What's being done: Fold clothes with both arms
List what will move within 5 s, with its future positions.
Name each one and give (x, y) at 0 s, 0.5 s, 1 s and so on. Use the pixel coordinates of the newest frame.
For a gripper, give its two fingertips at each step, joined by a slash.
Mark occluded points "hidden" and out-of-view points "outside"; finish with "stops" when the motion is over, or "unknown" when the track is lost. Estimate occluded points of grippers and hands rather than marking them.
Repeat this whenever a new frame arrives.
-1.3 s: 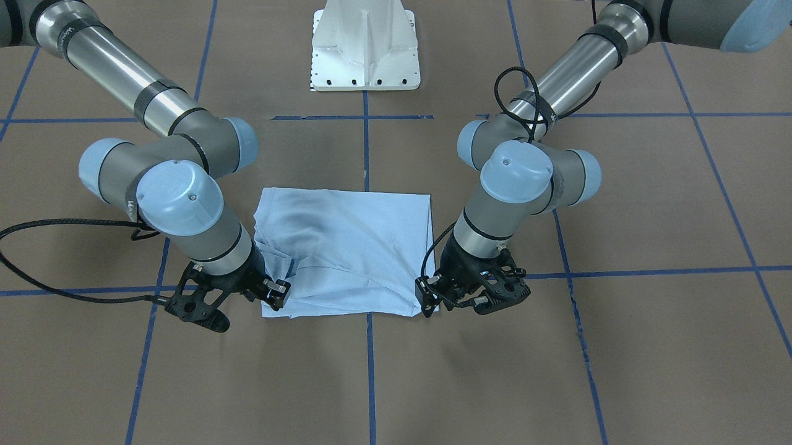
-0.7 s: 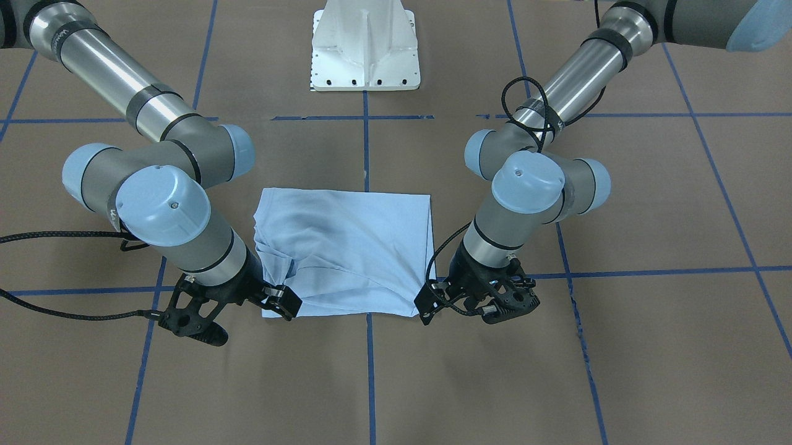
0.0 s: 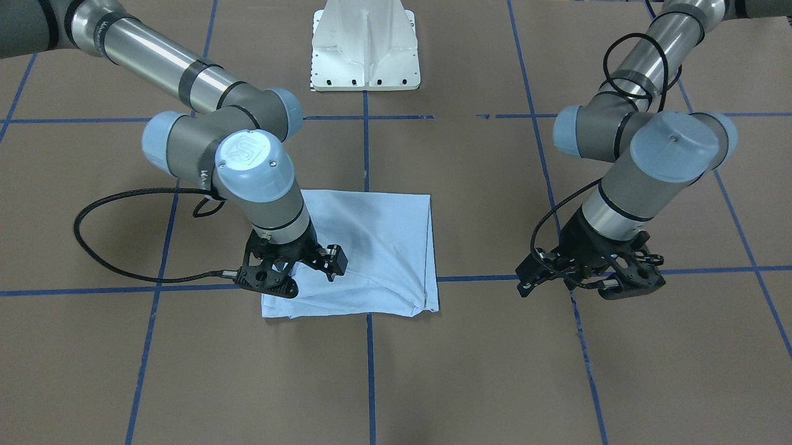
robot's left gripper: (581, 288)/(537, 294) (594, 288)/(548, 295) (594, 287)/(548, 294) (593, 287)/(547, 294) (591, 286)/(546, 293) (590, 287)/(545, 293) (590, 287)/(545, 294) (589, 288)/(544, 295) (589, 290)/(543, 296) (621, 295)/(572, 296) (764, 293)/(707, 288)
robot's right gripper: (338, 269)/(292, 262) (342, 253)/(296, 247) (336, 240)/(294, 234) (335, 237)/(300, 233) (321, 244)/(302, 242) (311, 249)/(303, 248) (304, 254)/(304, 254) (285, 299)/(285, 299) (250, 331)/(250, 331) (172, 357)/(137, 358) outside

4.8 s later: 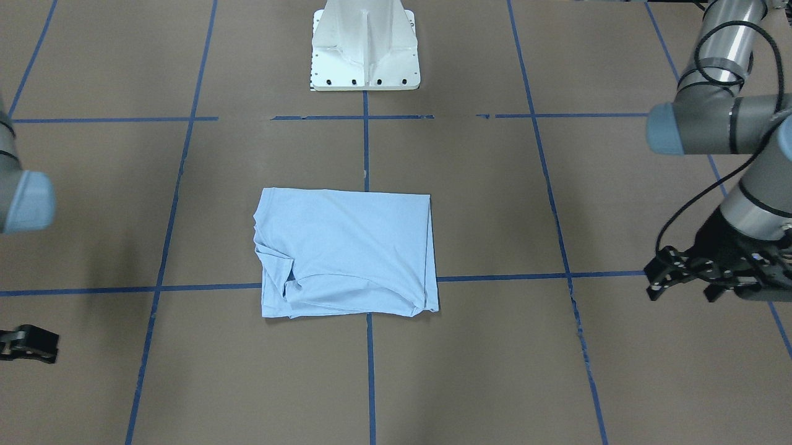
robot's left gripper: (705, 299)/(651, 297) outside/(777, 253) outside outside outside outside outside outside stops
robot's right gripper: (53, 358)/outside outside outside outside outside stops

